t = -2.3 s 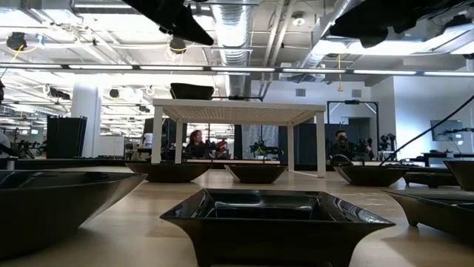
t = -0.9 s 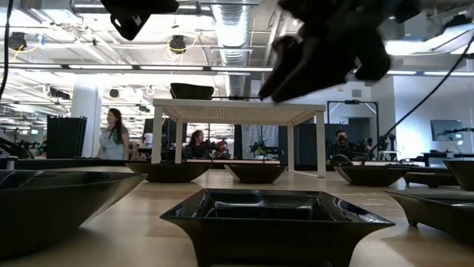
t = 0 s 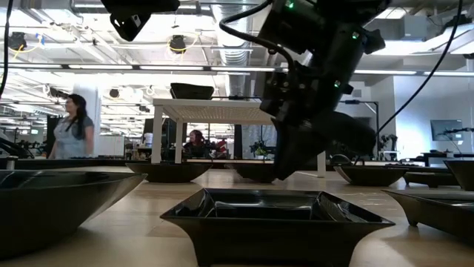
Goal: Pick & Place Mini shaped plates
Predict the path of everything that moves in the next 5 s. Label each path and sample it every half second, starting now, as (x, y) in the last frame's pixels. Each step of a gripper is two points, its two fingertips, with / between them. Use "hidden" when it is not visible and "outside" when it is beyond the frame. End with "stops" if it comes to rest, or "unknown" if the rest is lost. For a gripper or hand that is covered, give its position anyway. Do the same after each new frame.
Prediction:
black oval mini plate: (256, 173) (258, 106) (254, 84) (245, 92) (238, 99) stops
black oval mini plate: (168, 172) (168, 172) (168, 172) (168, 172) (168, 172) (168, 172) (168, 172) (168, 172) (173, 167) (200, 136) (252, 60)
robot's left gripper: (177, 3)/outside (177, 3)/outside (177, 3)/outside (177, 3)/outside (177, 3)/outside outside (190, 81)/(184, 74) (157, 152)/(149, 157) (149, 178)/(143, 183) (193, 132)/(193, 132) (272, 11)/(273, 11)
robot's right gripper: (277, 178)/(274, 175) (285, 121)/(285, 121) (271, 89)/(271, 89) (261, 104)/(261, 104) (255, 102)/(253, 100) (282, 51)/(278, 49) (318, 12)/(311, 17) (316, 19)/(309, 24) stops

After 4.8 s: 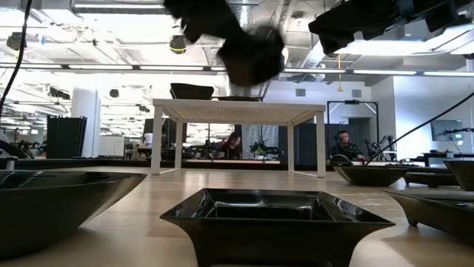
black oval mini plate: (252, 57) (252, 66) (243, 84) (237, 94) (236, 97) stops
black oval mini plate: (370, 175) (370, 175) (370, 175) (370, 175) (370, 175) (370, 175) (370, 175) (370, 175) (370, 175) (370, 175) (359, 167)
robot's left gripper: (252, 42)/(252, 42) (261, 49)/(261, 49) (237, 92)/(237, 93) (234, 93)/(234, 95) (233, 31)/(235, 31) (226, 21)/(223, 16) (200, 47)/(196, 42) (200, 47)/(196, 42) (201, 46)/(198, 40) (202, 44)/(199, 38) (204, 41)/(201, 35)
robot's right gripper: (316, 22)/(309, 27) (316, 22)/(309, 27) (319, 32)/(313, 36) (319, 32)/(312, 37) (314, 34)/(308, 38) (307, 34)/(302, 38) (367, 99)/(359, 102) (384, 122)/(376, 123) (421, 143)/(393, 145) (414, 172)/(388, 169) (398, 188)/(384, 185)

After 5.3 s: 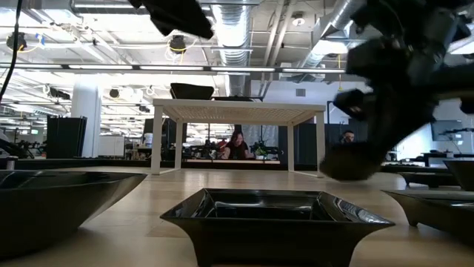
black oval mini plate: (352, 162) (290, 134) (253, 120) (253, 106) (250, 107) (249, 98) (248, 75) (243, 55) (237, 77) (233, 90) (233, 94)
robot's left gripper: (212, 34)/(210, 27) (246, 63)/(244, 60) (254, 85)/(255, 82) (242, 106)/(243, 105) (243, 107)/(244, 107) (242, 102)/(242, 102) (248, 34)/(248, 34) (238, 32)/(239, 32) (237, 80)/(237, 81) (231, 84)/(232, 85) (234, 79)/(235, 82)
robot's right gripper: (368, 159)/(367, 159) (306, 132)/(305, 132) (261, 122)/(261, 122) (259, 105)/(259, 105) (257, 103)/(256, 102) (267, 91)/(261, 87) (360, 64)/(356, 62) (353, 19)/(350, 20) (347, 45)/(345, 45) (346, 43)/(344, 44) (344, 36)/(342, 36)

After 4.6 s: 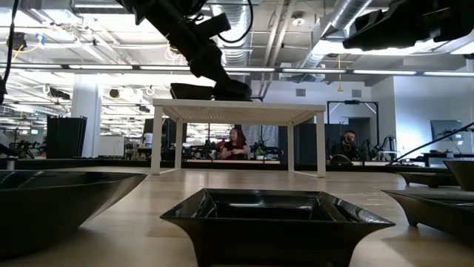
robot's left gripper: (231, 84)/(232, 86) (233, 77)/(234, 80) (231, 78)/(233, 81) (233, 84)/(235, 87) (230, 84)/(233, 87) (236, 40)/(238, 41) outside (121, 26)/outside (79, 83)/(55, 57) (44, 182)/(30, 170) (21, 181)/(2, 168)
robot's right gripper: (346, 43)/(344, 44) (343, 32)/(341, 32) (335, 8)/(333, 9) (313, 11)/(313, 12) (273, 54)/(273, 54) (243, 89)/(243, 89) (264, 39)/(264, 40) (271, 24)/(270, 26) outside stops

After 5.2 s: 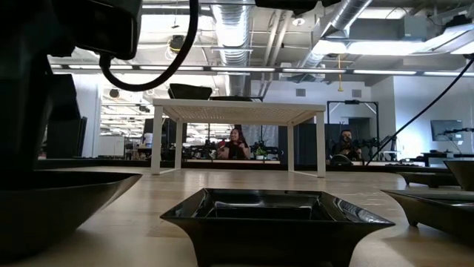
black oval mini plate: (37, 211) (43, 180) (43, 195) (69, 184) (134, 135) (199, 86) (230, 74) (233, 92) (233, 99) stops
robot's left gripper: outside (15, 204)/outside outside (97, 174)/(97, 173) (216, 22)/(216, 22) (214, 50)/(215, 50) (224, 76)/(224, 76) (224, 82)/(224, 82) (228, 78)/(230, 78) (225, 37)/(225, 31) (85, 38)/(70, 22)
robot's right gripper: outside outside/(257, 0) outside/(257, 1) outside/(258, 4) (289, 14)/(285, 16) (287, 45)/(286, 45) (287, 48)/(286, 49) (289, 51)/(288, 52) stops

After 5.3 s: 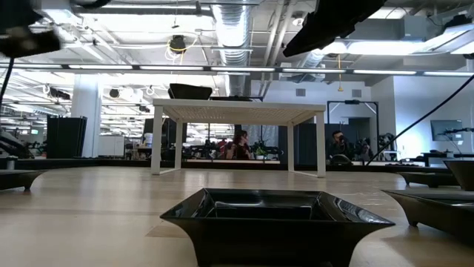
black oval mini plate: hidden hidden hidden hidden hidden hidden hidden (43, 82) (117, 100) (146, 94) (150, 86)
robot's left gripper: outside outside outside outside outside outside outside outside (109, 103)/(109, 103) (133, 102)/(133, 101) (141, 97)/(141, 96)
robot's right gripper: (288, 48)/(285, 53) (289, 47)/(285, 53) (284, 38)/(280, 45) (284, 34)/(279, 42) (284, 34)/(279, 42) (279, 27)/(275, 35) (278, 25)/(274, 33) (271, 25)/(263, 31) (237, 46)/(224, 37) (191, 82)/(178, 69) (185, 85)/(180, 79)

